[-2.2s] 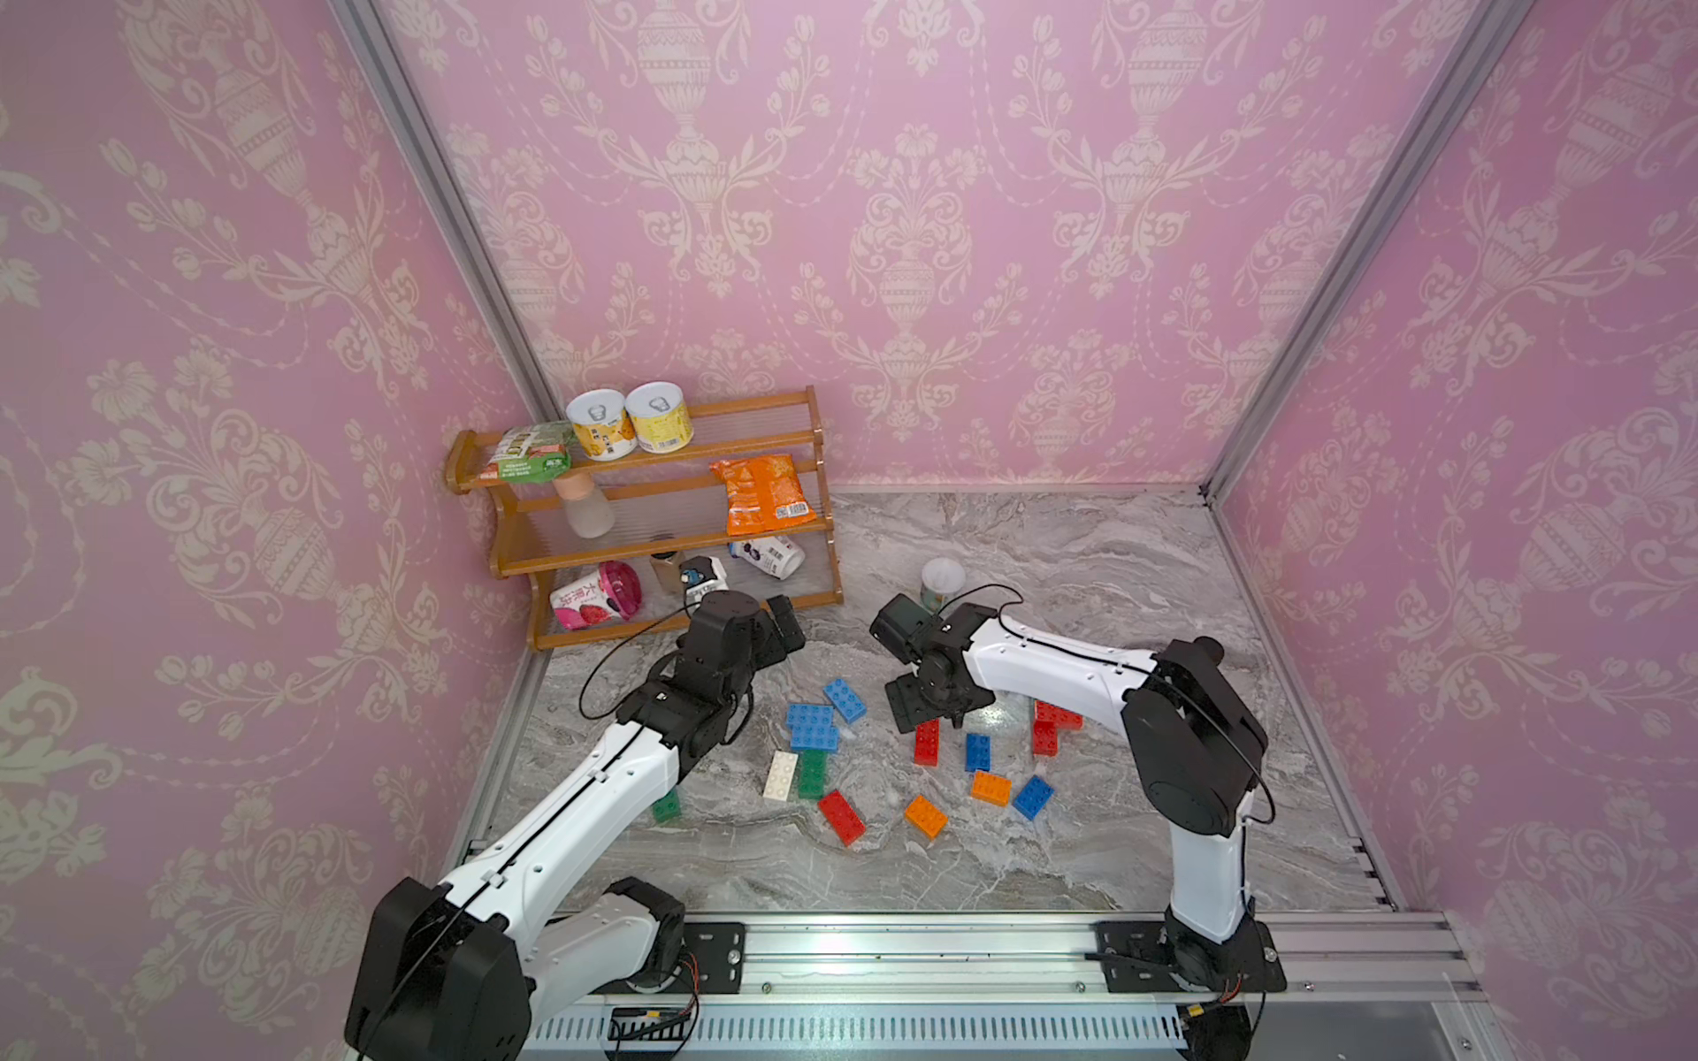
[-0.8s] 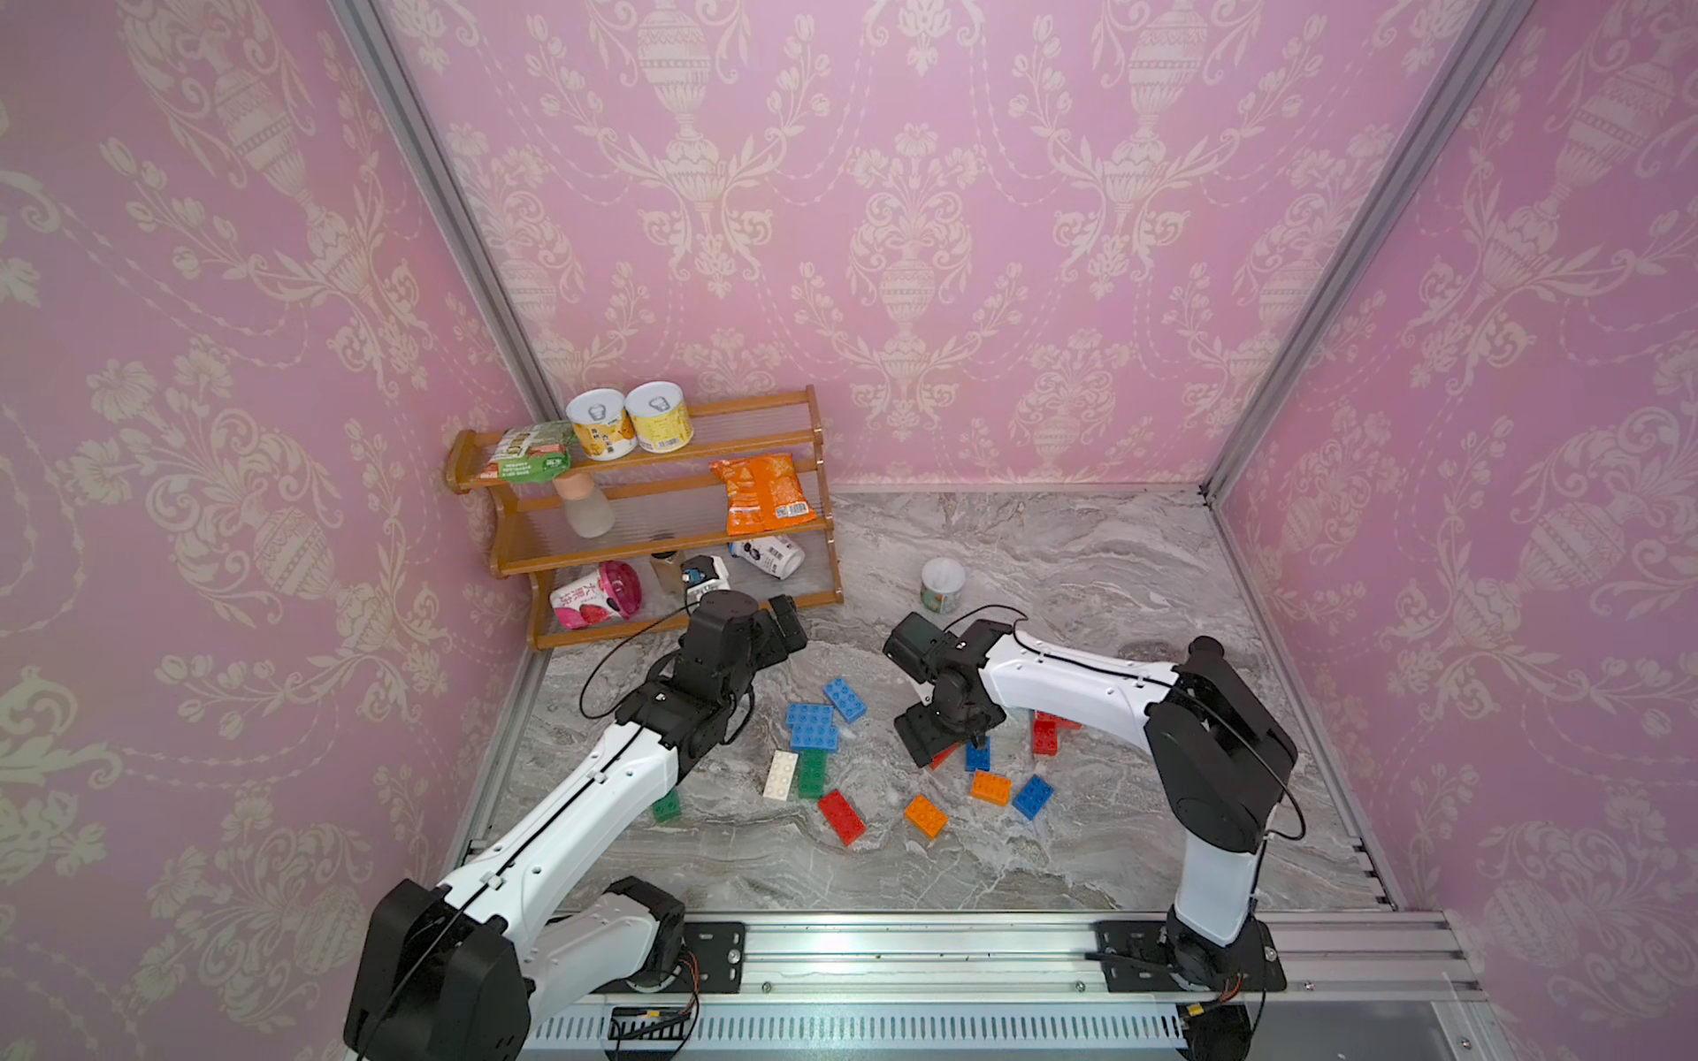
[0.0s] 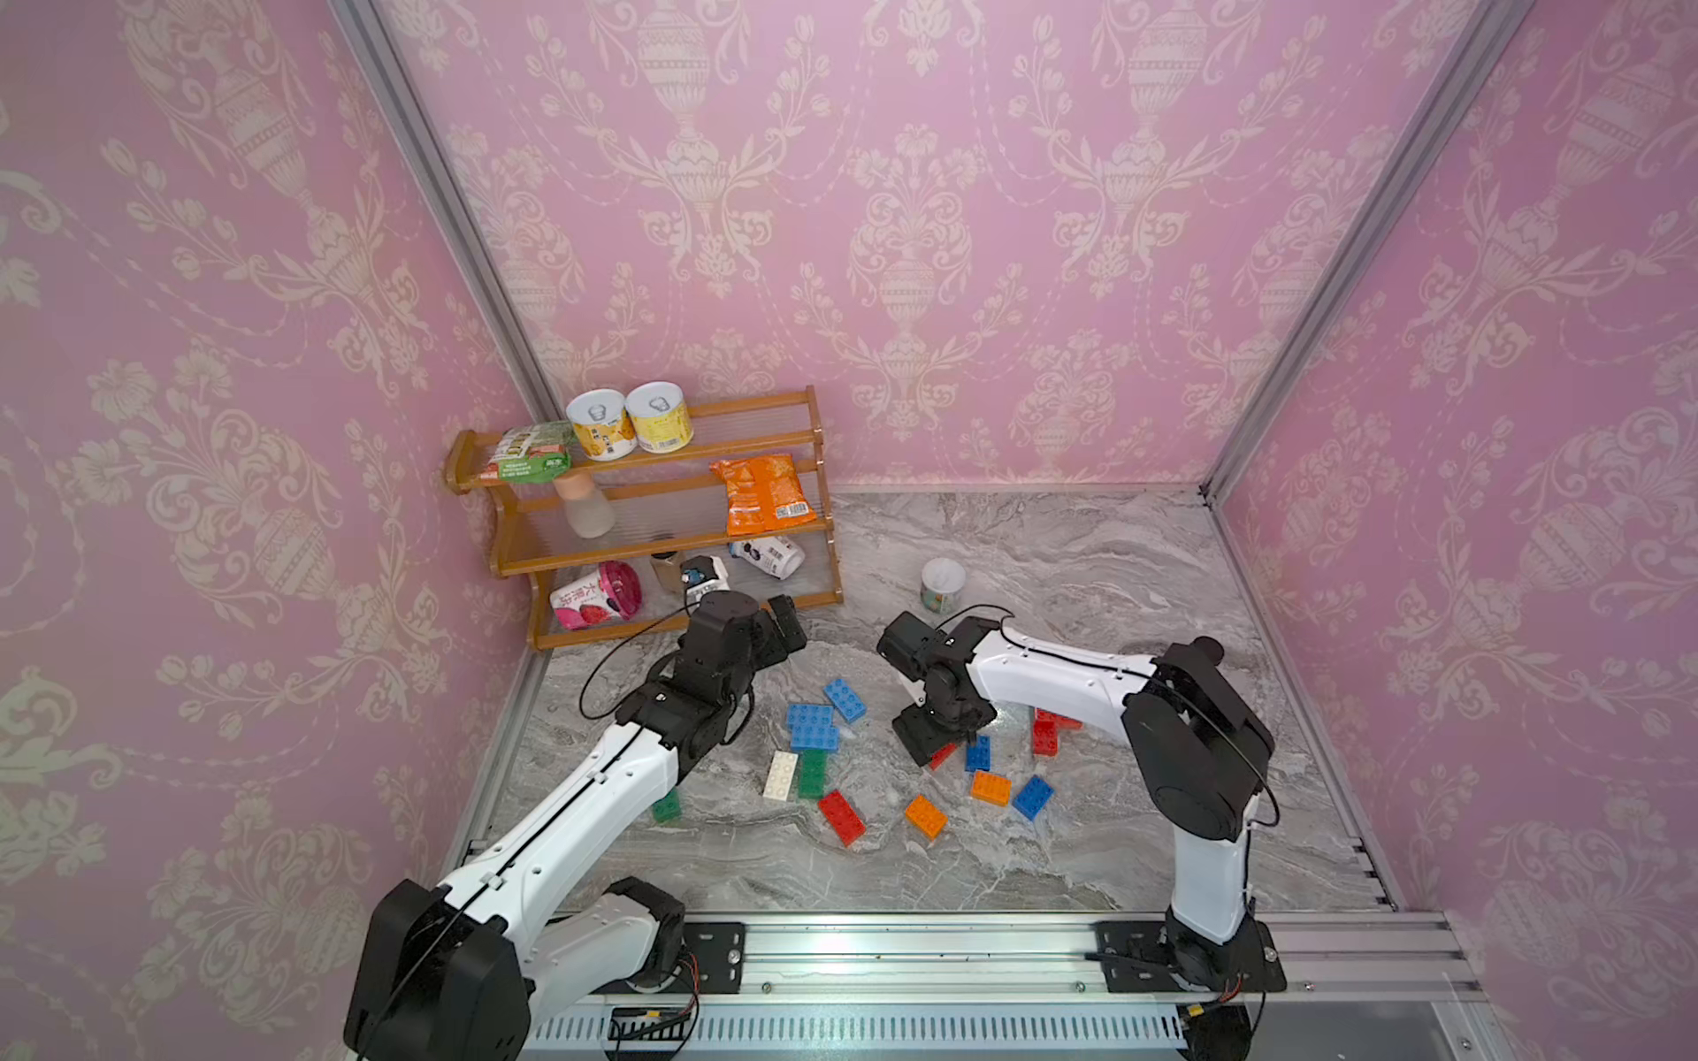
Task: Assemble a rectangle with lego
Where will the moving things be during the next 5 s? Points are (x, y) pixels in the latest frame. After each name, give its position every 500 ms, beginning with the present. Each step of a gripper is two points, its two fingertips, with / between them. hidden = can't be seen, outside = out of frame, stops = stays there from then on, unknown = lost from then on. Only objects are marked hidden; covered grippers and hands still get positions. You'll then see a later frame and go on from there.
red lego brick: (939, 751) hidden hidden hidden hidden hidden hidden hidden hidden (1059, 737) (1059, 737)
robot's right gripper: (915, 754)/(959, 726) (918, 759)/(961, 731) (919, 758)/(956, 734) (920, 765)/(959, 740) (918, 761)/(955, 739) (953, 715)/(998, 703) (1036, 747)/(1086, 746) stops

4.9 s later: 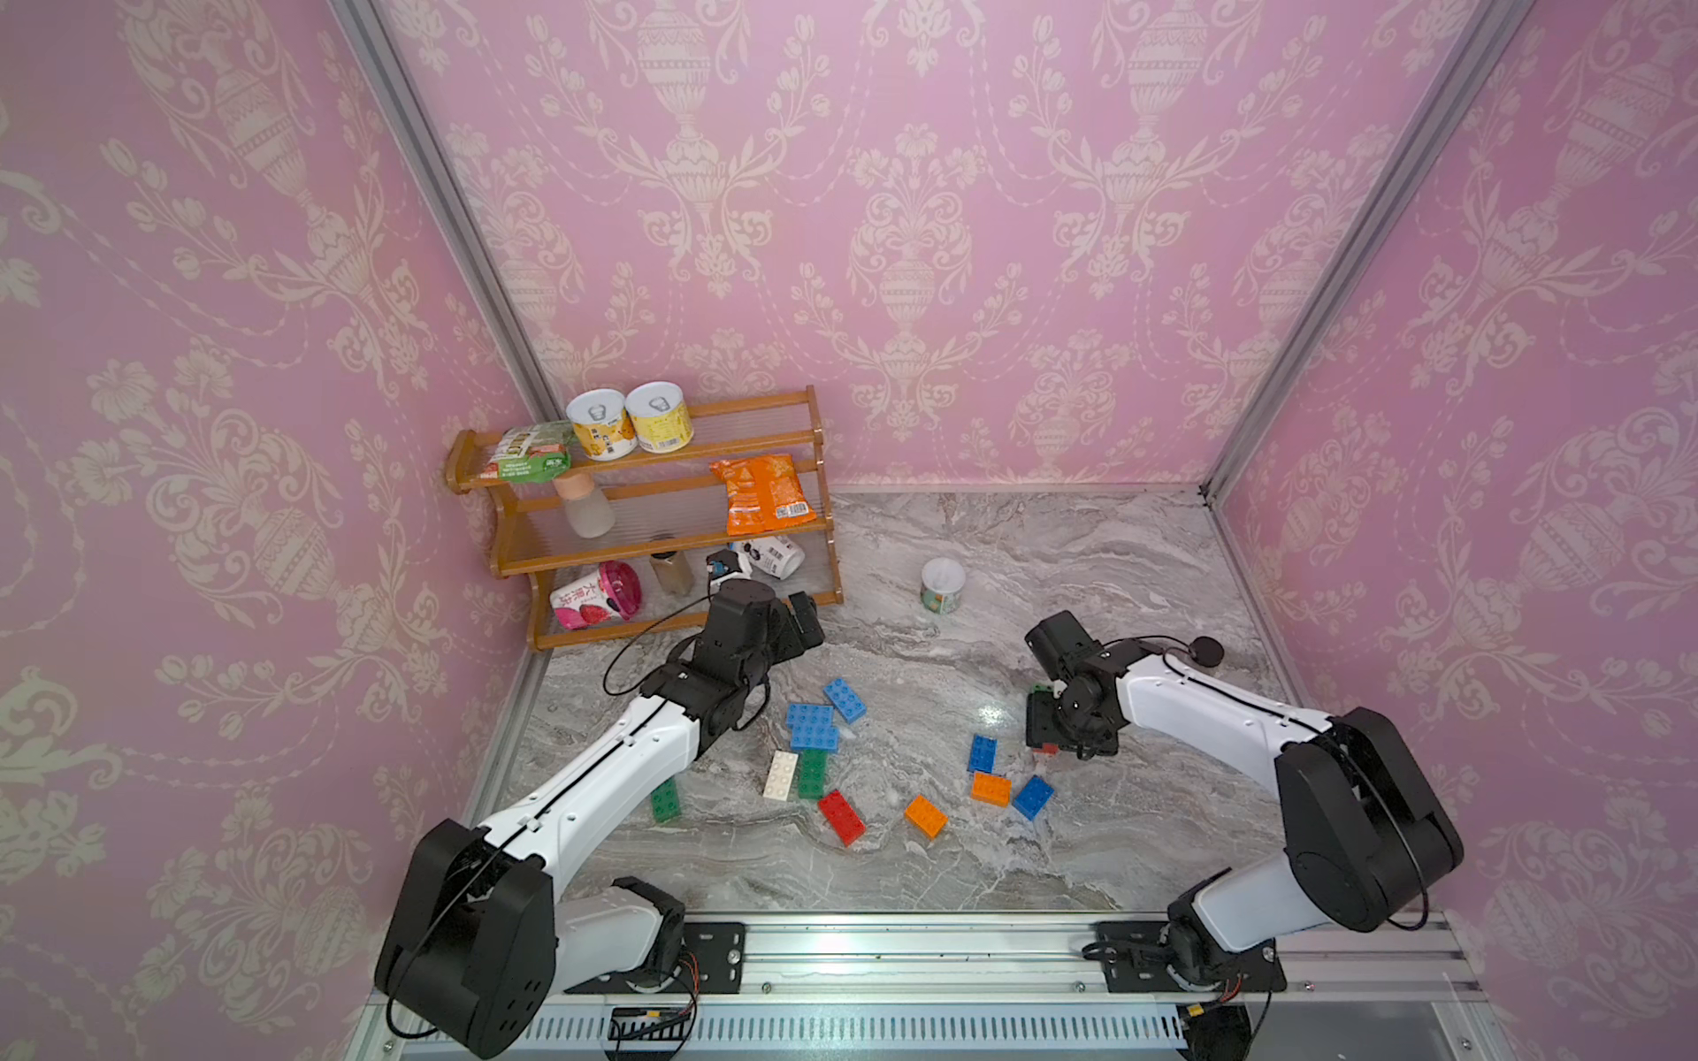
red lego brick: (841, 817) (841, 817) (841, 817) (841, 817) (841, 817) hidden hidden (875, 775) (875, 775) hidden hidden
robot's left gripper: (753, 625)/(813, 603) (753, 625)/(813, 603) (748, 616)/(809, 593) (704, 623)/(769, 594) (660, 646)/(728, 611) (624, 668)/(690, 622) (633, 667)/(699, 622) (643, 663)/(708, 618) stops
robot's right gripper: (1033, 738)/(1079, 743) (1023, 741)/(1089, 747) (1029, 732)/(1099, 739) (940, 759)/(1010, 747) (855, 792)/(921, 765) (822, 828)/(884, 792) (847, 824)/(896, 792) (905, 761)/(952, 743) (864, 779)/(923, 746) (853, 789)/(905, 753) (859, 787)/(899, 759)

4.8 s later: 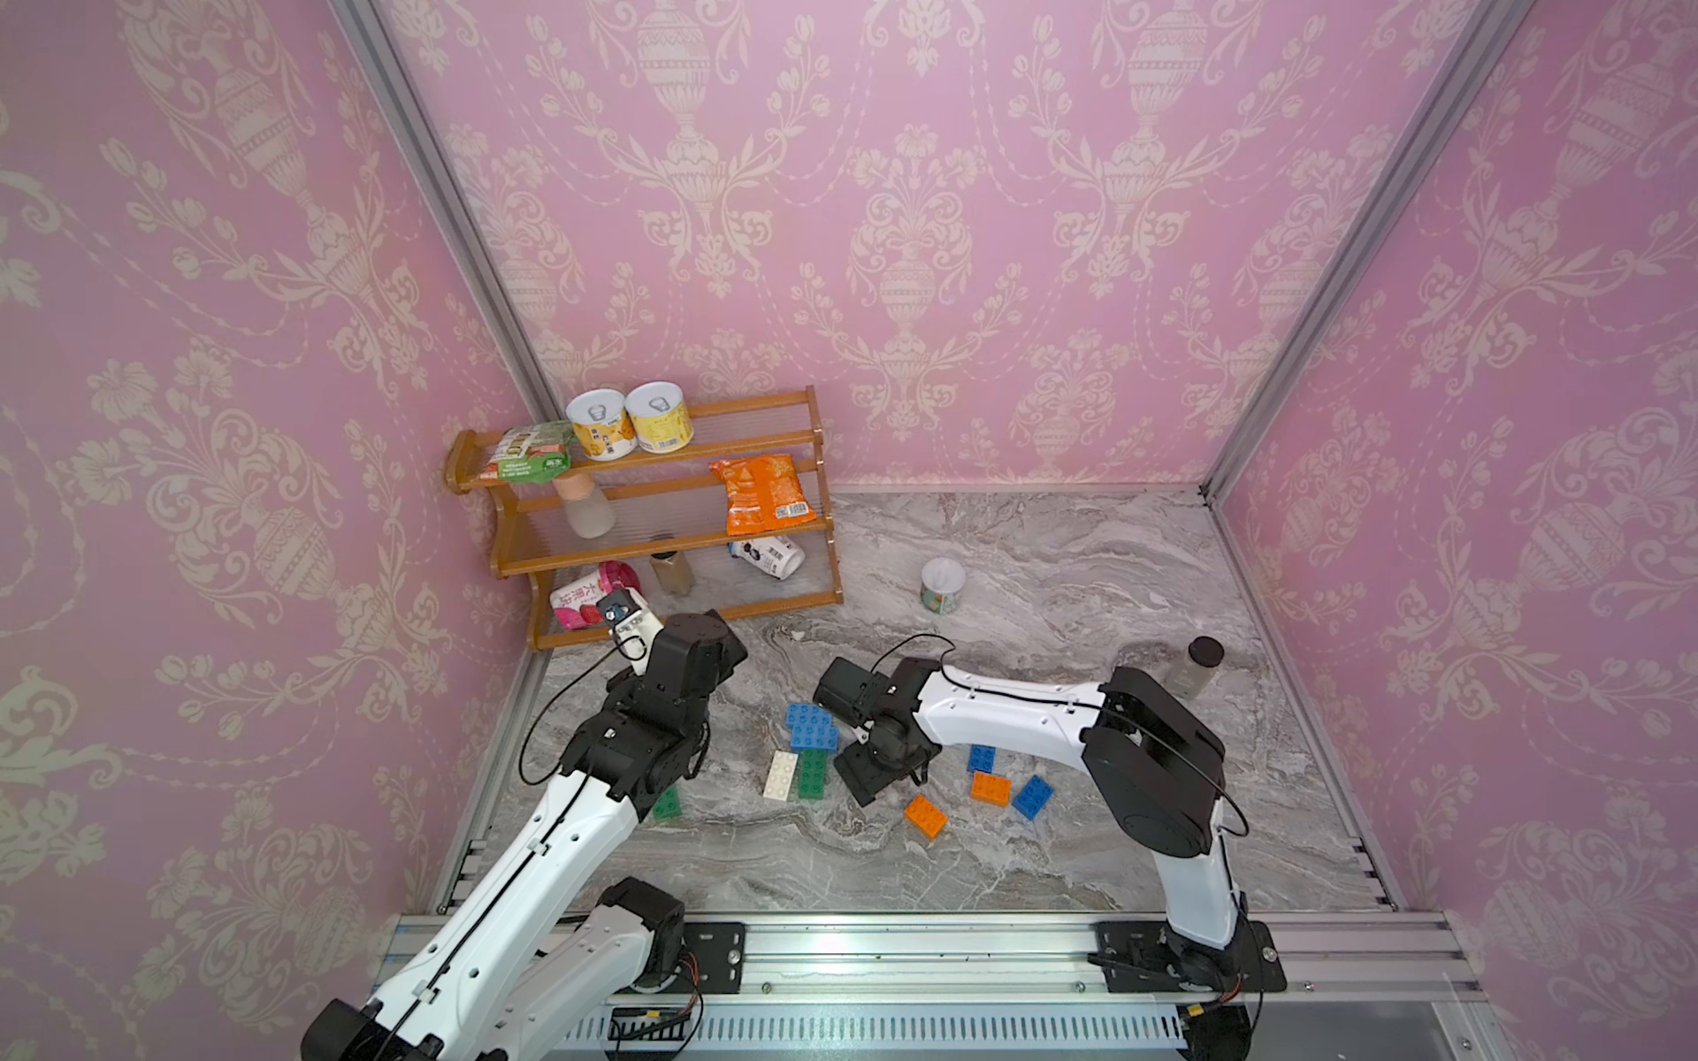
robot's left gripper: (648, 663)/(712, 619) (653, 661)/(716, 618) (702, 644)/(763, 610) (781, 645)/(840, 623) (809, 631)/(868, 611) stops
robot's right gripper: (857, 790)/(903, 757) (861, 783)/(898, 758) (947, 693)/(991, 683) (1017, 667)/(1063, 665) (1019, 673)/(1063, 671) (1030, 671)/(1074, 671) (1034, 693)/(1077, 693) (1031, 693)/(1074, 694) stops

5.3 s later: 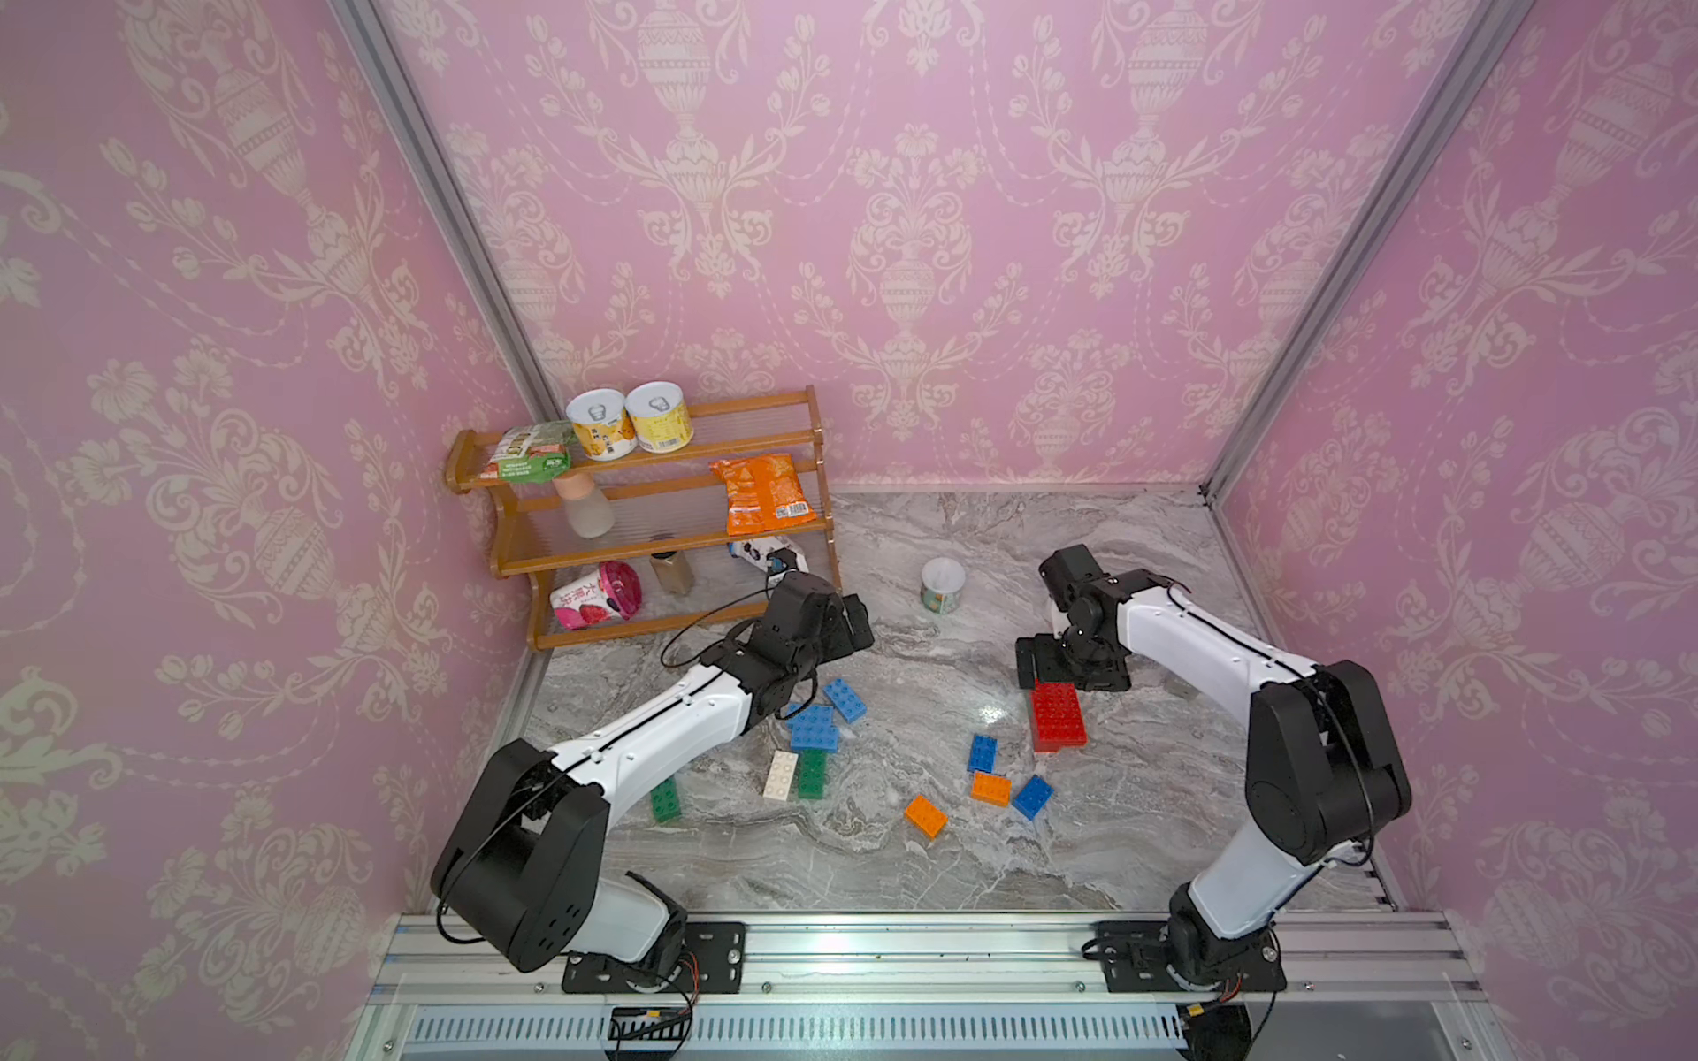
dark blue lego brick: (982, 753) (982, 753) (982, 753) hidden hidden (929, 708) stops
robot's left gripper: (805, 631)/(865, 611) (869, 658)/(925, 653) (946, 708)/(995, 717) (959, 735)/(1000, 745) (960, 741)/(982, 747) (922, 705)/(943, 707) (916, 694)/(945, 694) (926, 685)/(968, 688) (1009, 735)/(1045, 756) (1029, 773)/(1061, 800) (1018, 778)/(1046, 803)
robot's right gripper: (1023, 683)/(1089, 684) (1067, 678)/(1141, 684) (1088, 698)/(1164, 704) (1098, 683)/(1175, 692) (1097, 678)/(1174, 688) (1101, 667)/(1177, 681) (1100, 664)/(1176, 679) (1100, 666)/(1176, 682) (1156, 673)/(1238, 704) stops

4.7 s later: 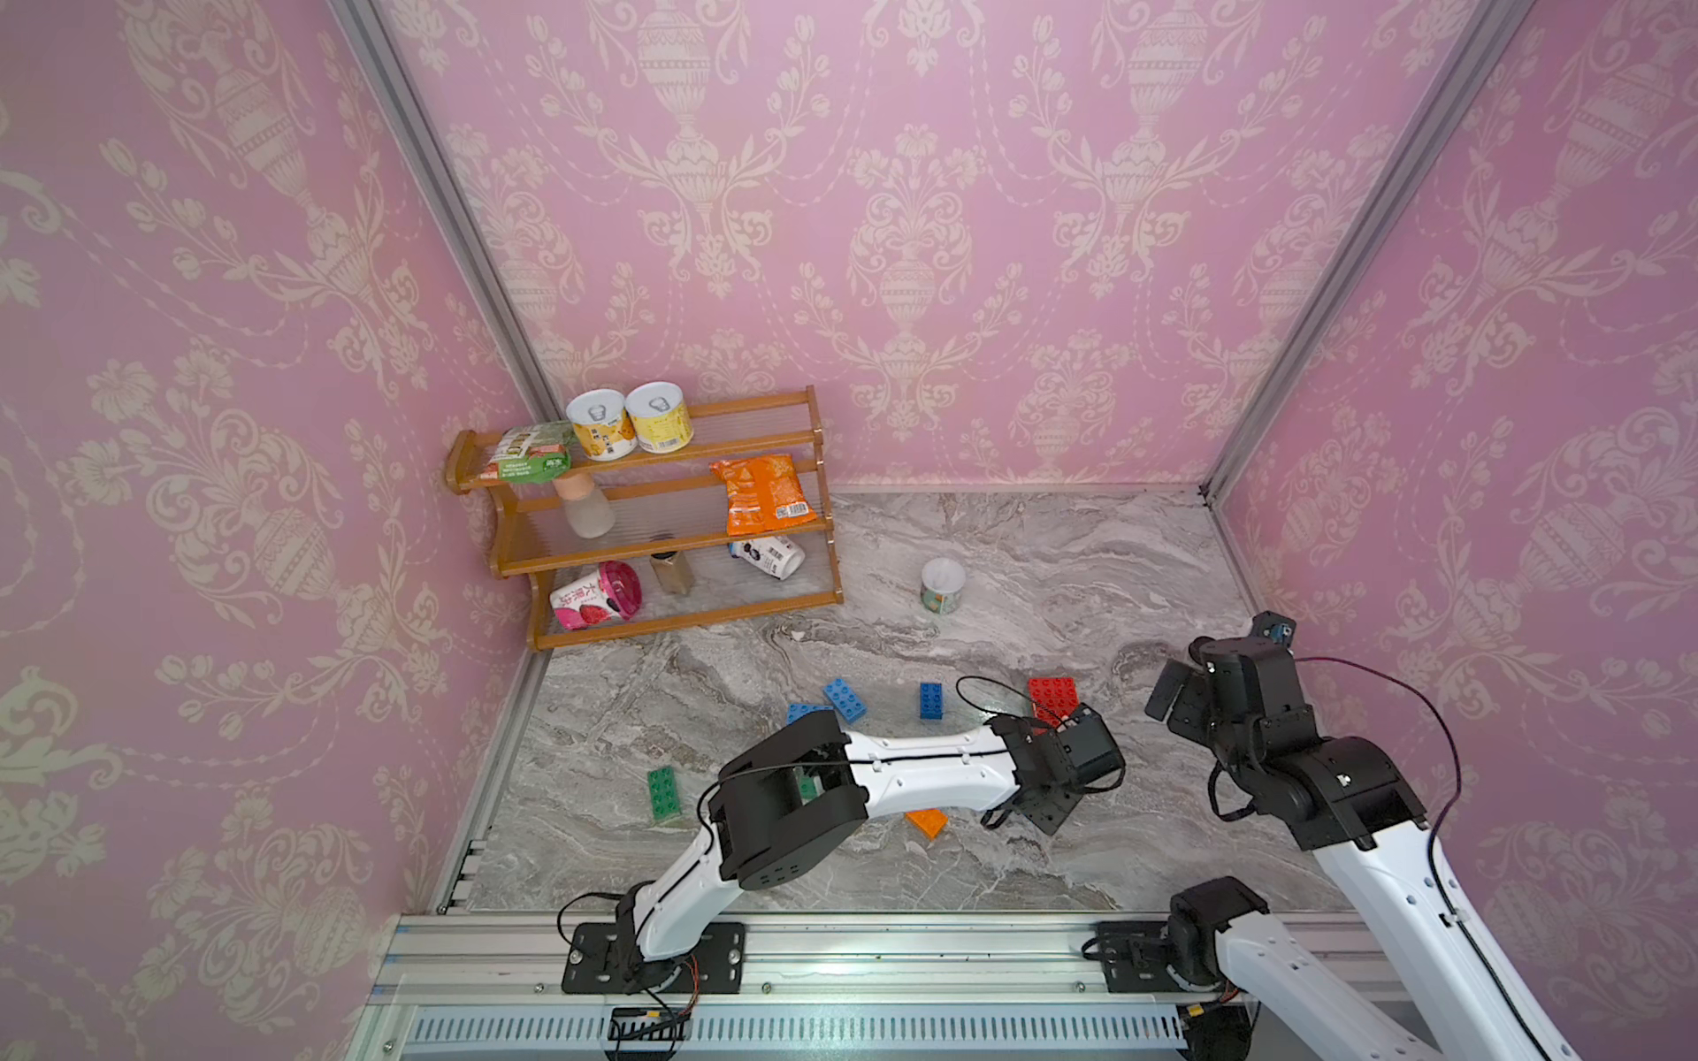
robot's left gripper: (1023, 776)/(1052, 801) (1017, 782)/(1042, 805) (1009, 774)/(1028, 789) (938, 704)/(961, 708) (921, 738)/(943, 739) (916, 733)/(937, 732) (920, 728)/(941, 727) (918, 727)/(950, 727) (920, 727)/(948, 727) (918, 726)/(954, 726) (895, 696)/(963, 696)
robot's right gripper: (1166, 676)/(1248, 710) (1164, 675)/(1246, 708) (1158, 671)/(1239, 704) (1143, 670)/(1222, 700) (1133, 668)/(1212, 696) (1132, 668)/(1210, 695) (1130, 663)/(1207, 690) stops

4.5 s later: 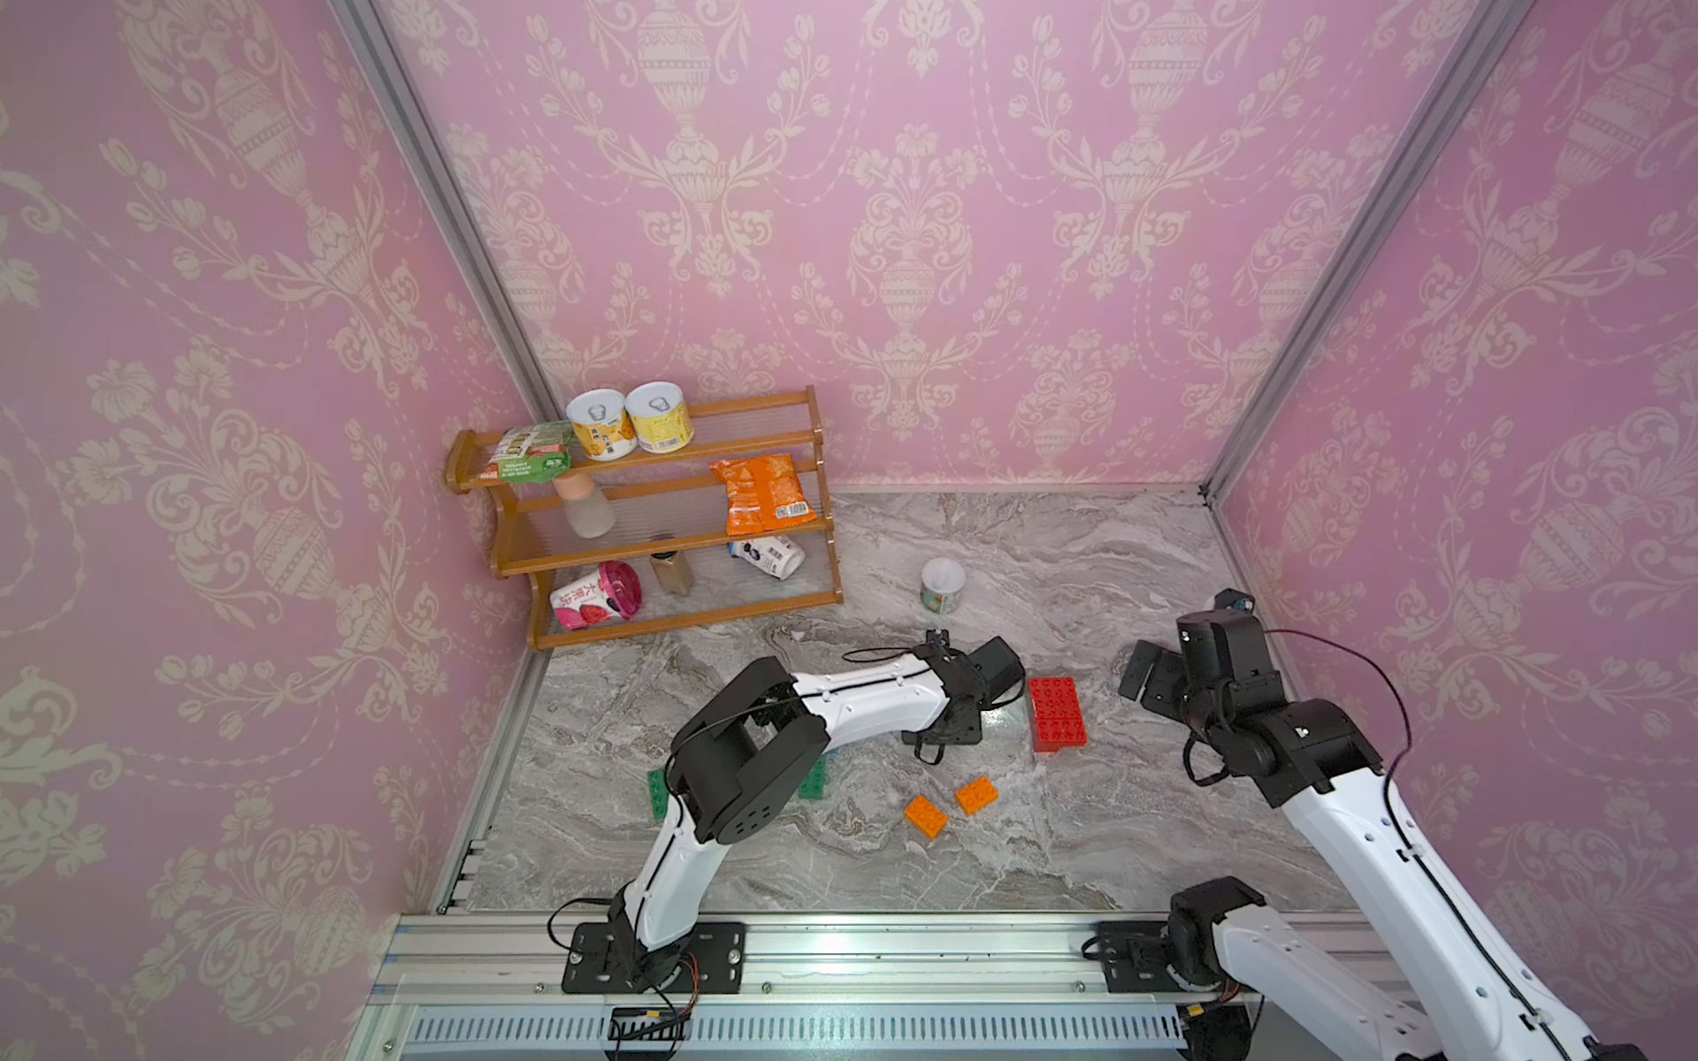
white lego brick: hidden hidden hidden (780, 775) (780, 777) (780, 780) hidden hidden hidden hidden (889, 764)
robot's left gripper: (918, 726)/(954, 726) (896, 696)/(964, 696) (759, 724)/(828, 702) (726, 763)/(787, 746) (747, 785)/(800, 772) (756, 787)/(785, 780) (773, 728)/(797, 727) (858, 725)/(875, 739) (876, 755)/(888, 775) (879, 737)/(904, 777) (774, 698)/(833, 715)
robot's right gripper: (1134, 660)/(1212, 688) (1130, 656)/(1209, 681) (1038, 682)/(1114, 684) (1031, 677)/(1107, 681) (1030, 672)/(1107, 676) (1031, 671)/(1108, 675) (1054, 662)/(1134, 671) (1077, 669)/(1160, 682) (1082, 663)/(1166, 677) (1073, 667)/(1156, 680) (963, 709)/(1033, 705)

